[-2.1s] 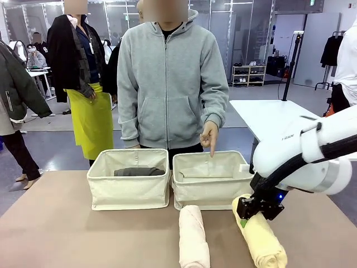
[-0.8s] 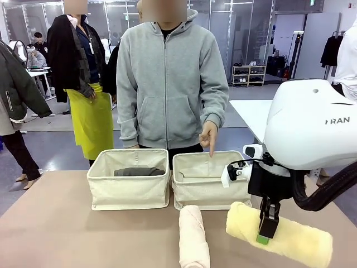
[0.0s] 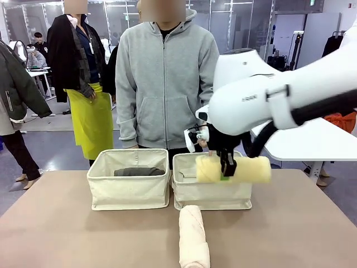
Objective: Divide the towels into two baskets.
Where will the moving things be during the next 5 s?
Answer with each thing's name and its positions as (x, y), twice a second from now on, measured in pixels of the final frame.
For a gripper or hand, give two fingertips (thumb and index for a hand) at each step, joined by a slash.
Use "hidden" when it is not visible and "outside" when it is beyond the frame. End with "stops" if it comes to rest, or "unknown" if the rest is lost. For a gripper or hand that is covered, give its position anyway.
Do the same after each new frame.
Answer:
rolled yellow towel: (233, 169) (212, 157) (210, 160) (209, 168) (207, 175) stops
human hand on the right: (200, 141)/(210, 156) outside outside outside outside outside outside (198, 156)/(202, 162) stops
robot's right gripper: (222, 171)/(224, 179) (204, 159)/(207, 165) (203, 161)/(205, 167) (203, 162)/(207, 171) (203, 155)/(209, 169) (203, 157)/(209, 171) (203, 156)/(209, 171) (216, 155)/(221, 169) (256, 153)/(256, 164) (301, 170)/(306, 168) (352, 200)/outside

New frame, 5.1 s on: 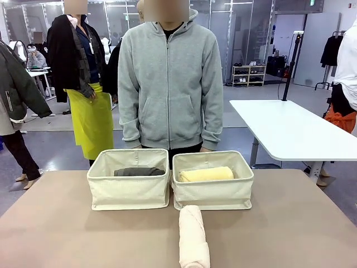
human hand on the left: (141, 155)/(137, 162) (143, 148)/(139, 153) (141, 139)/(136, 148) (141, 141)/(135, 154) (140, 142)/(135, 156) (138, 141)/(133, 156) (134, 143)/(130, 157) stops
human hand on the right: (200, 156)/(204, 163) (208, 158)/(212, 165) (218, 159)/(222, 166) (220, 159)/(223, 166) (217, 159)/(220, 166) (211, 159)/(215, 166) (202, 158)/(206, 165) stops
robot's right gripper: outside outside outside outside outside (303, 238)/(295, 220) (248, 234)/(235, 216) (222, 235)/(204, 221) (206, 234)/(186, 224) (199, 240)/(177, 233) (191, 244)/(178, 243)

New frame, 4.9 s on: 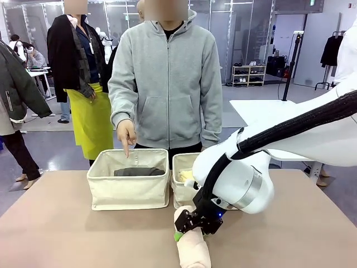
rolled pale pink towel: (192, 239) (192, 237) (206, 221) (209, 213) (195, 193) (181, 173) (153, 158) (134, 160) (130, 163) (131, 165) (132, 167)
robot's right gripper: (193, 244)/(177, 242) (190, 240)/(179, 239) (198, 222)/(189, 226) (204, 216)/(203, 226) (206, 218)/(205, 227) (184, 183)/(185, 193) (149, 156)/(151, 164) (130, 159)/(131, 167) (128, 165)/(129, 174) (127, 164)/(128, 177) (126, 157)/(127, 175)

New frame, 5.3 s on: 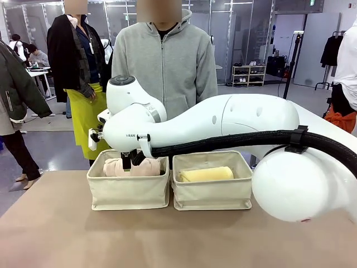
robot's right gripper: (126, 151)/(126, 169) (127, 145)/(127, 164) (127, 146)/(127, 164) (127, 146)/(127, 164) (131, 145)/(129, 162) (145, 139)/(136, 154) (178, 148)/(165, 160) (210, 164)/(196, 168) (261, 191)/(256, 185) (319, 202)/(320, 188) outside

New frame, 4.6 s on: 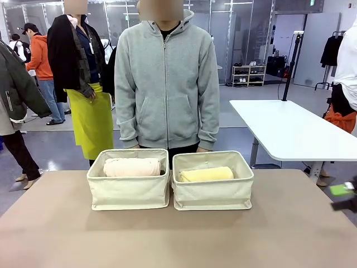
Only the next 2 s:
robot's right gripper: (333, 208)/(334, 193) outside outside stops

